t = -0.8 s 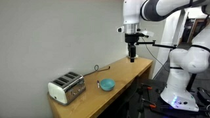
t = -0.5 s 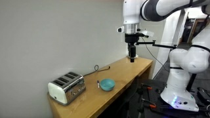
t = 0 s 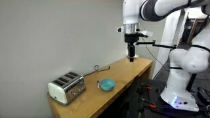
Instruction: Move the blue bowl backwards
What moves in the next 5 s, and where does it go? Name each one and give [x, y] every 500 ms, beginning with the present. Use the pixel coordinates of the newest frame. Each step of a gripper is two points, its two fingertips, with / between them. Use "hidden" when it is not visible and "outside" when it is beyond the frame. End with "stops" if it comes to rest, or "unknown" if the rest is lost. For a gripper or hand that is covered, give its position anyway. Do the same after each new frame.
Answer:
gripper: [129, 56]/[131, 61] [122, 58]/[119, 61] [125, 73]/[119, 76] [121, 79]/[113, 80] [117, 82]/[108, 81] [116, 84]/[108, 83] [116, 86]/[108, 84] [115, 87]/[108, 86] [114, 88]/[111, 88] [112, 86]/[111, 86] [114, 82]/[113, 82]

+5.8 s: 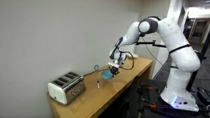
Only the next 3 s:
gripper: [113, 77]/[113, 77] [111, 77]/[111, 77] [111, 78]/[111, 78] [113, 79]/[109, 77] [118, 76]/[111, 73] [120, 72]/[112, 71] unknown

